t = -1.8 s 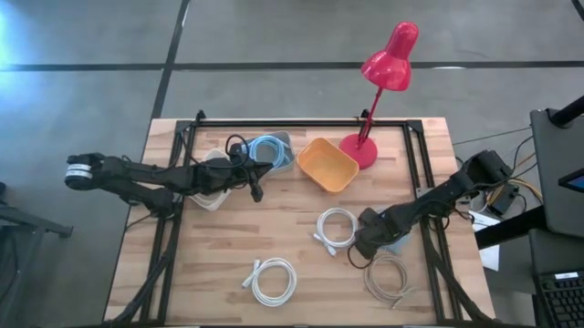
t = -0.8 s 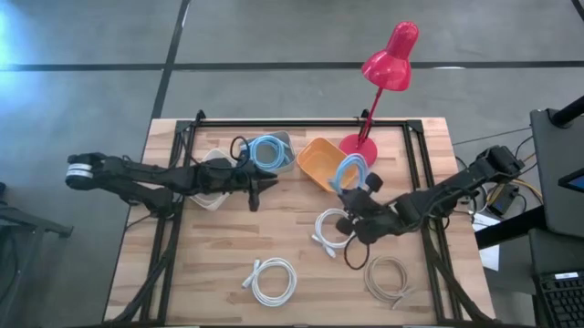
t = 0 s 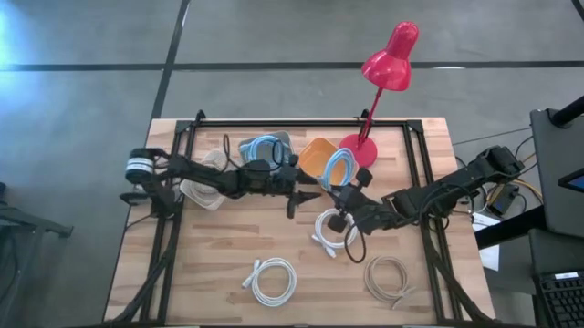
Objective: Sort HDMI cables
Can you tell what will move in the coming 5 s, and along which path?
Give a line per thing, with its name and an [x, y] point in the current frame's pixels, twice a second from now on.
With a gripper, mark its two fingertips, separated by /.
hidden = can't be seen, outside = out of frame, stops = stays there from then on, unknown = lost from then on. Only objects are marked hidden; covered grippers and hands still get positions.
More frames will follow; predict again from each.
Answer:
light blue coiled cable: [339, 169] [334, 176] [334, 180] [306, 161] [281, 148] [275, 149] [271, 150] [268, 154] [267, 152] [269, 152] [273, 151]
robot's left gripper: [321, 183]/[321, 194] [327, 184]/[326, 196] [326, 192]/[326, 195] [310, 182]/[310, 185] [277, 158]/[277, 160] [271, 155]/[272, 158] [267, 157]/[267, 161] [262, 156]/[263, 161] [254, 151]/[256, 156] [251, 148]/[255, 156] [250, 147]/[254, 155]
robot's right gripper: [326, 188]/[328, 186] [324, 197]/[325, 194] [322, 201]/[324, 197] [323, 205]/[327, 196] stops

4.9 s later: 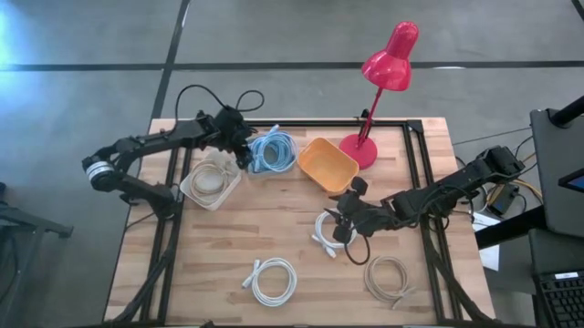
white coiled cable: [335, 230] [335, 230] [335, 230] [336, 226] [334, 227] [325, 202] [333, 157] [332, 161] stops
robot's left gripper: [247, 143]/[251, 151] [270, 162]/[272, 171] [275, 172]/[276, 182] [274, 176]/[275, 185] [273, 180]/[274, 190] [276, 178]/[277, 188] [278, 177]/[279, 187] [278, 177]/[279, 187] [279, 200]/[277, 209] [277, 236]/[275, 246] [278, 257]/[275, 267]
robot's right gripper: [325, 208]/[329, 199] [322, 218]/[325, 208] [323, 243]/[325, 235] [324, 245]/[326, 236] [326, 244]/[326, 242] [317, 219]/[318, 216] [318, 173]/[320, 171] [321, 173]/[324, 169] [318, 172]/[323, 166] [314, 177]/[318, 171] [312, 197]/[316, 189]

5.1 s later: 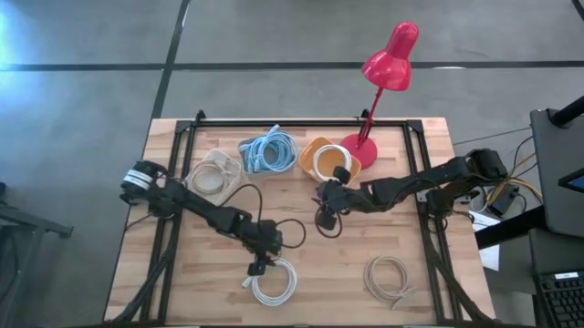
white coiled cable: [273, 282] [281, 258] [289, 234] [292, 225] [292, 218] [291, 215] [306, 190] [319, 166] stops
robot's left gripper: [277, 256]/[276, 266] [279, 254]/[278, 257] [287, 215]/[287, 216] [290, 210]/[290, 211] [293, 209]/[293, 210] [293, 207]/[293, 210] [291, 194]/[294, 203] [273, 167]/[277, 176] stops
robot's right gripper: [313, 198]/[315, 190] [310, 214]/[311, 205] [295, 227]/[295, 218] [293, 214]/[294, 205] [299, 209]/[300, 203] [300, 205]/[300, 205] [310, 185]/[310, 185] [333, 154]/[333, 153] [334, 159]/[335, 158] [332, 160]/[336, 155] [342, 169]/[347, 163]

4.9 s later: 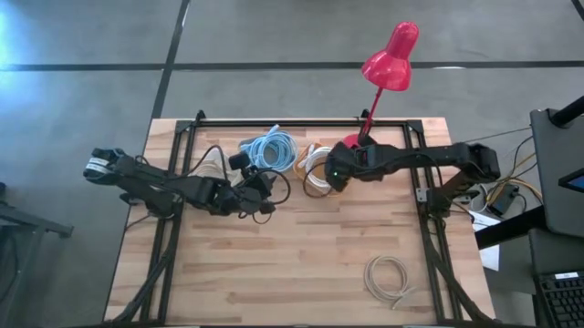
beige coiled cable: [387, 279] [387, 279] [387, 279] [384, 277] [369, 265] [319, 228] [309, 202] [314, 201] [314, 201] [313, 200] [313, 196]
robot's left gripper: [269, 166]/[274, 174] [269, 166]/[274, 175] [269, 167]/[274, 175] [270, 169]/[275, 178] [270, 169]/[274, 178] [274, 172]/[278, 181] [289, 189]/[292, 198] [298, 193]/[299, 201] [297, 192]/[298, 200] [294, 187]/[296, 198] [293, 184]/[296, 194]
robot's right gripper: [341, 161]/[346, 155] [363, 213]/[366, 205] [390, 257]/[393, 249] [386, 262]/[388, 255] [377, 254]/[379, 250] [328, 213]/[328, 213] [322, 185]/[322, 185] stops

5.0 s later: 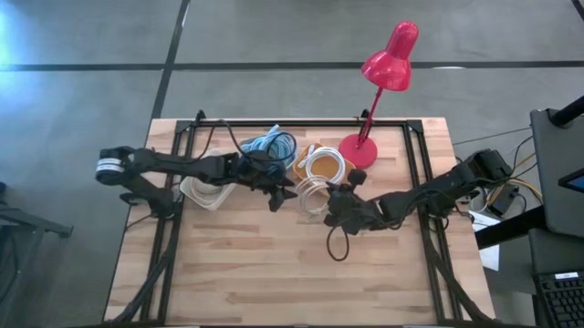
beige coiled cable: [313, 196] [311, 193] [309, 190] [307, 190] [271, 174] [224, 175] [220, 172] stops
robot's left gripper: [293, 184]/[296, 194] [306, 193]/[306, 202] [307, 192]/[307, 202] [306, 196]/[306, 198] [272, 182]/[272, 184] [227, 179]/[227, 180] [221, 168]/[222, 168] [217, 178]/[219, 179] [203, 174]/[209, 178] [195, 177]/[202, 180] [191, 161]/[198, 164]
robot's right gripper: [326, 184]/[326, 183] [325, 183]/[325, 183] [321, 182]/[322, 182] [317, 189]/[320, 184] stops

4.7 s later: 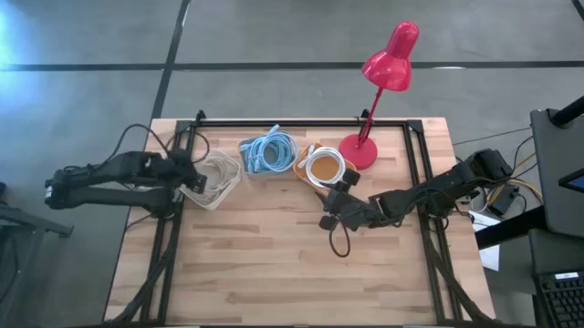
robot's left gripper: [192, 174]/[199, 176] [188, 149]/[195, 152] [238, 158]/[238, 159] [229, 165]/[229, 165] [219, 170]/[219, 170] [228, 179]/[228, 179] stops
robot's right gripper: [316, 191]/[320, 184] [316, 191]/[320, 184] [338, 178]/[339, 175] [361, 178]/[361, 177] [379, 175]/[379, 174] [376, 181]/[376, 180] [371, 201]/[371, 199] [372, 207]/[372, 206] stops

